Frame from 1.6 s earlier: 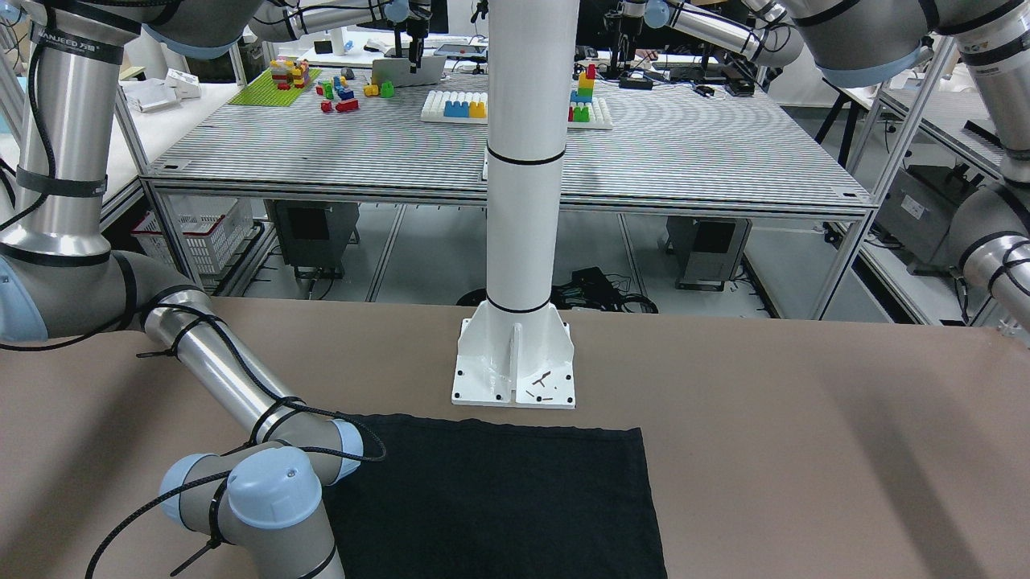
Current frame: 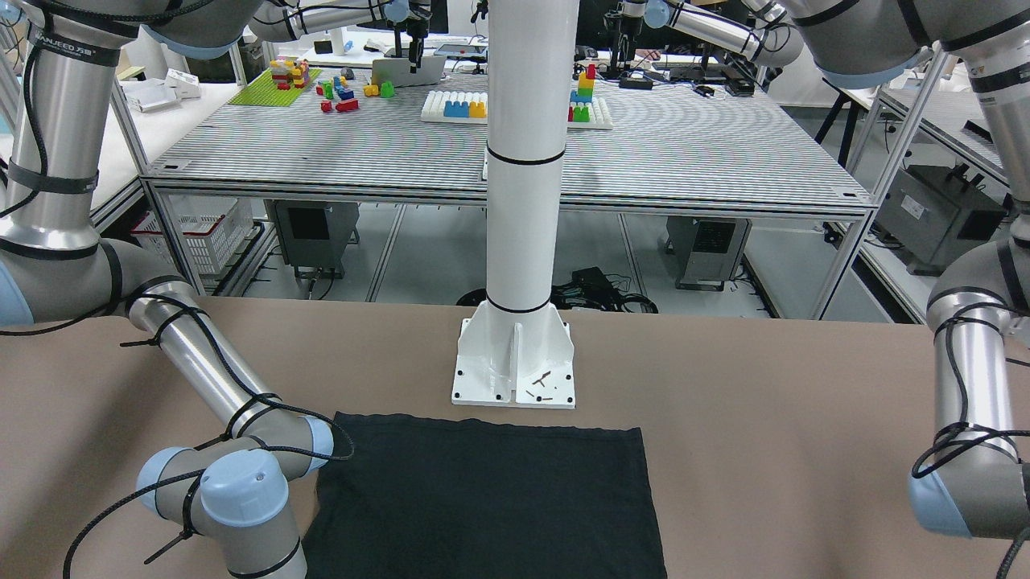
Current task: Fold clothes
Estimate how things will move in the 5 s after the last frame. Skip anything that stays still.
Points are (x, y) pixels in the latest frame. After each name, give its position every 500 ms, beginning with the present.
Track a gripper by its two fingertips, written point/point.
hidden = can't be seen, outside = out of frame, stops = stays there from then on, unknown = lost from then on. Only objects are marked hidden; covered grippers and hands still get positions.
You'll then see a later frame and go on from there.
left gripper: outside outside (290, 569)/(347, 570) (281, 565)/(337, 565) (276, 571)/(332, 571) (270, 577)/(327, 577) (270, 577)/(327, 577) (269, 577)/(327, 577) outside outside outside

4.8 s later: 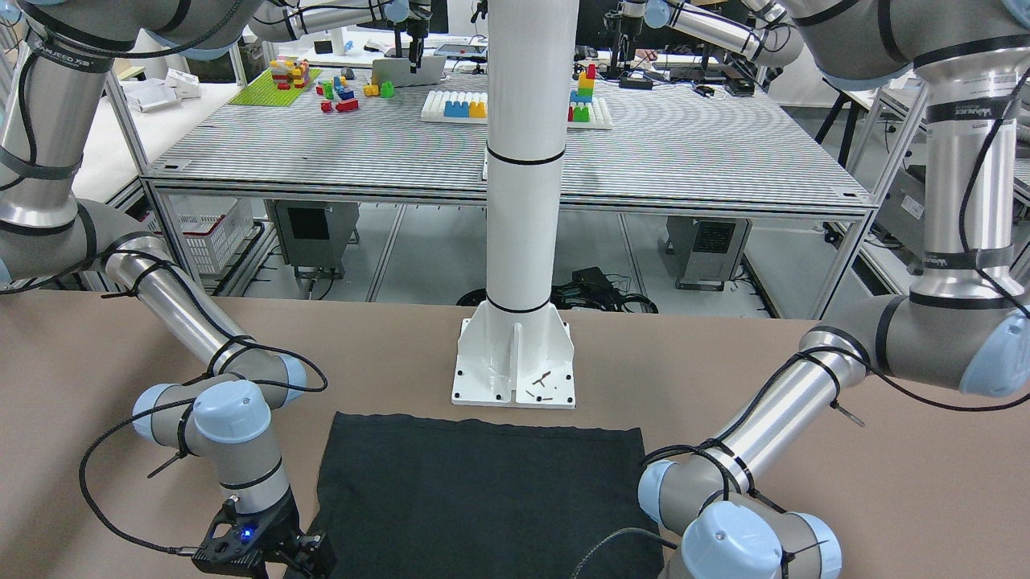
left gripper: outside outside outside outside outside (297, 511)/(342, 528) (312, 440)/(342, 456) (323, 407)/(345, 422) (330, 406)/(347, 418) (333, 412)/(343, 419) (336, 415)/(341, 418)

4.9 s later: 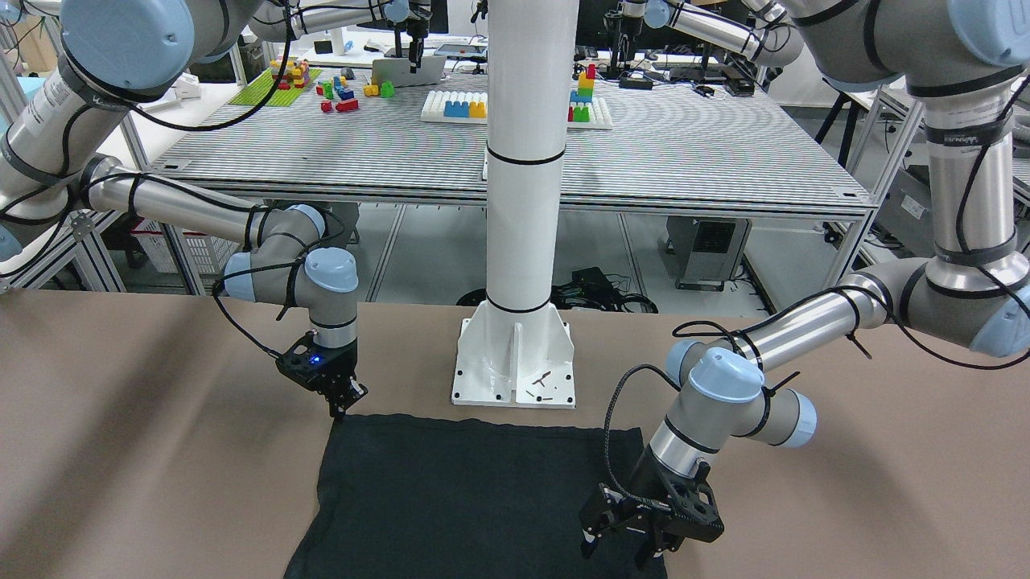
left gripper: (335, 417)/(340, 420) (339, 409)/(344, 411) (343, 402)/(347, 404) (341, 402)/(346, 404) (340, 402)/(344, 404) (338, 402)/(343, 404) (337, 403)/(342, 404) (337, 403)/(342, 405) (336, 402)/(341, 404) (336, 392)/(341, 394) (325, 415)/(330, 417)
right gripper: (586, 555)/(641, 566) (601, 528)/(653, 542) (615, 501)/(664, 517) (618, 475)/(658, 486) (620, 448)/(653, 455) (623, 422)/(647, 425) (627, 425)/(644, 427) (631, 428)/(641, 430) (634, 429)/(639, 430) (634, 410)/(639, 411) (630, 426)/(635, 428)

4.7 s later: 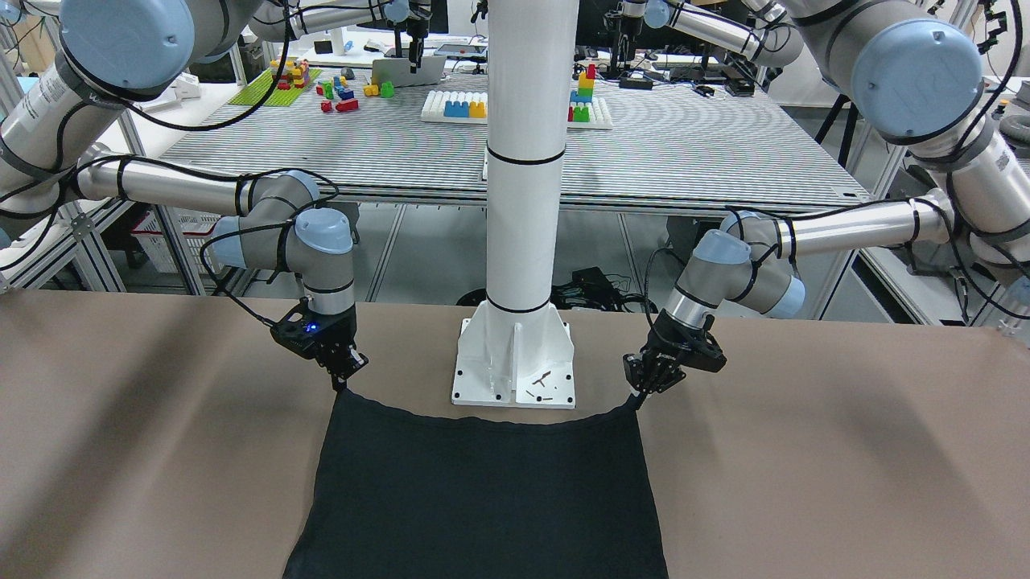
left gripper: (336, 389)/(341, 391) (321, 427)/(325, 429) (305, 464)/(310, 467) outside outside outside outside outside outside outside outside
right gripper: (634, 404)/(639, 405) (629, 436)/(634, 438) (624, 468)/(628, 470) outside outside outside outside outside outside outside outside

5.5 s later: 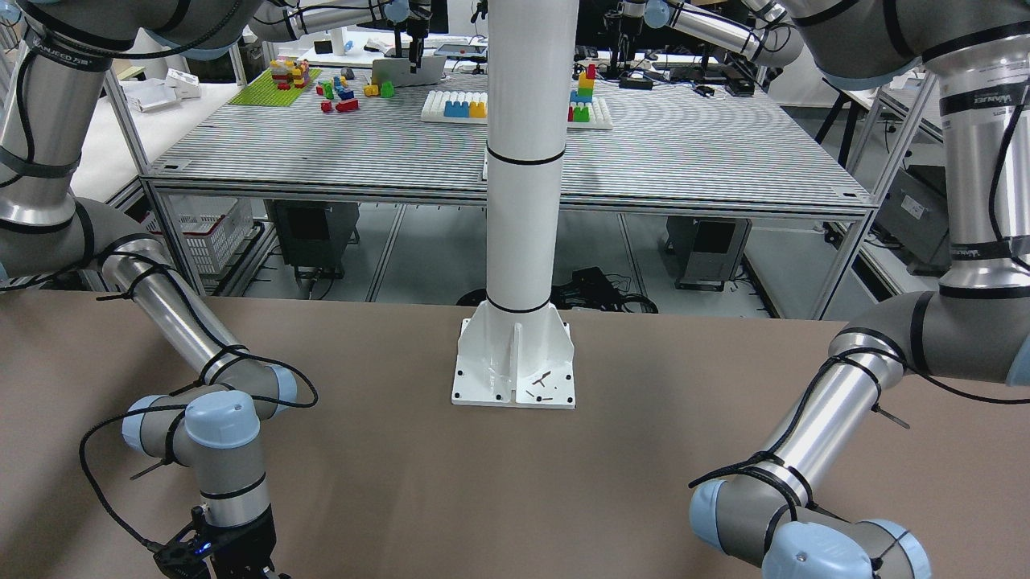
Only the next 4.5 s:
left gripper: outside outside outside outside (298, 540)/(304, 542) outside outside outside outside (351, 465)/(357, 465)

